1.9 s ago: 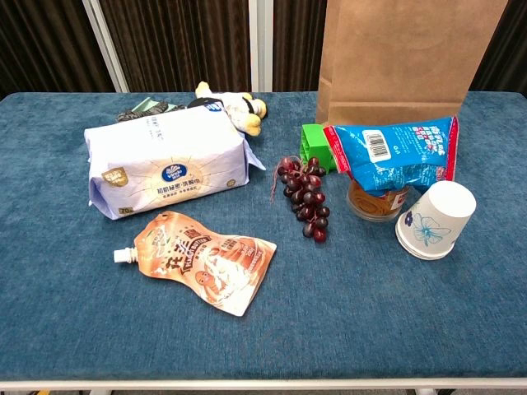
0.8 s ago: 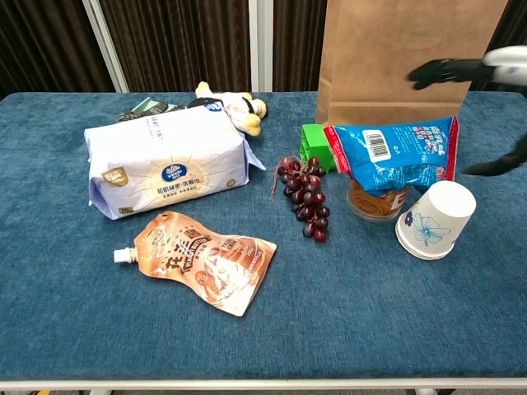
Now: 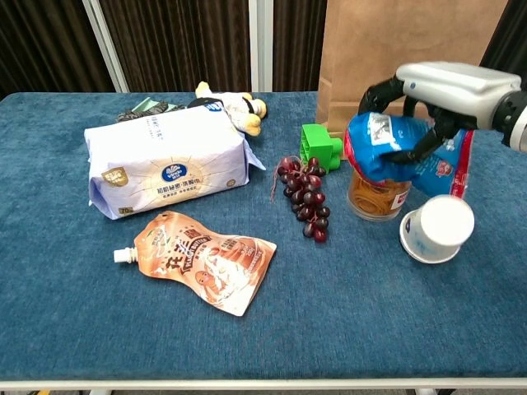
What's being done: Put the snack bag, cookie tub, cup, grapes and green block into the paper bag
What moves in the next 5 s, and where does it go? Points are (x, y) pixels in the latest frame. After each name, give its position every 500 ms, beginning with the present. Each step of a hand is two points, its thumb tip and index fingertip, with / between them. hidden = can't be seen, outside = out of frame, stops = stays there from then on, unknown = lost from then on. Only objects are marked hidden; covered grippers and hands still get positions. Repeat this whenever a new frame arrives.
white paper cup: (436, 230) (413, 254) (396, 267) stops
five-fingered robot hand: (385, 157)/(361, 114) outside outside outside outside outside outside outside (501, 170)/(432, 81) (448, 192)/(383, 115) (400, 205)/(350, 148)

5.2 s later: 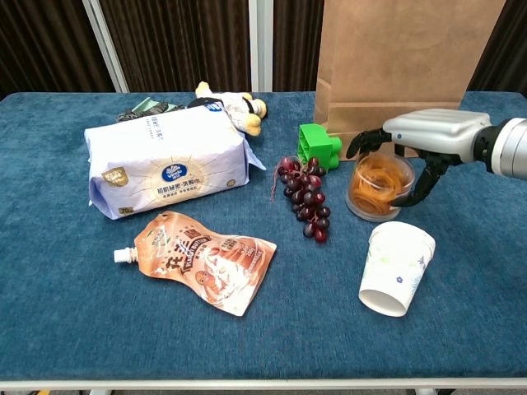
clear tub with orange contents: (380, 187) (413, 35) hidden hidden hidden hidden hidden hidden hidden hidden hidden
white paper cup: (396, 267) (396, 267) (396, 267) (396, 267) (396, 267) (396, 267) (396, 267) (396, 267) (396, 267) (394, 266) (388, 212)
five-fingered robot hand: (393, 203)/(349, 156) (439, 55)/(394, 0) outside outside outside outside outside outside (478, 253)/(381, 165) (431, 287)/(339, 227) (410, 232)/(350, 201)

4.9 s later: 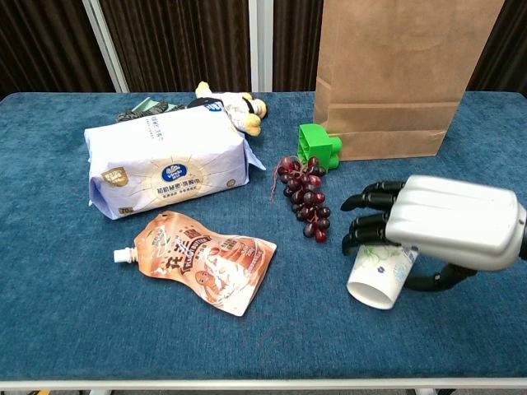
white paper cup: (385, 263) (400, 8) hidden hidden hidden hidden hidden hidden hidden hidden hidden
bunch of dark red grapes: (305, 195) (305, 195) (305, 195) (305, 195) (305, 195) (305, 195) (305, 195) (305, 195) (304, 197) (309, 190) (324, 146)
green toy block: (318, 147) (318, 147) (318, 147) (318, 147) (318, 147) (318, 147) (318, 147) (318, 147) (318, 147) hidden (324, 156)
five-fingered robot hand: (405, 282)/(347, 251) (428, 30)/(362, 0) outside outside outside outside outside (365, 210)/(287, 146) (334, 211)/(273, 163) (327, 191)/(289, 167) (344, 152)/(299, 119)

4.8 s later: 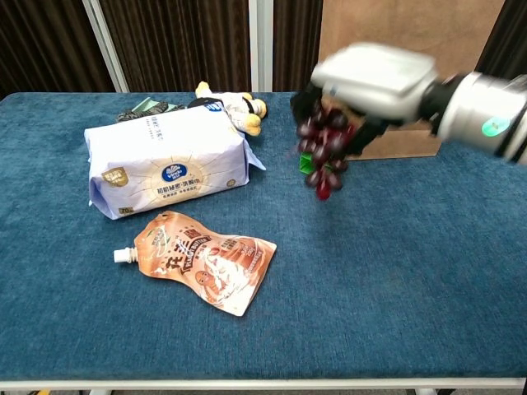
five-fingered robot hand: (344, 152)/(299, 119) outside outside outside outside outside (525, 86)/(459, 19) (406, 160)/(325, 103) (357, 165)/(282, 128) (349, 173)/(288, 147) (333, 170)/(285, 149)

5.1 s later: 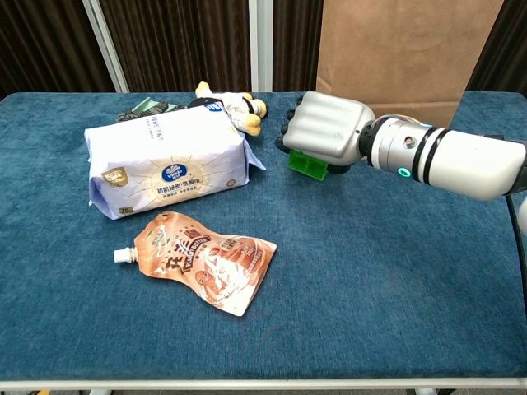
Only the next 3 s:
green toy block: (311, 154) (316, 48) hidden hidden hidden hidden hidden
five-fingered robot hand: (329, 169)/(284, 149) (335, 76)/(293, 25) outside outside outside outside outside

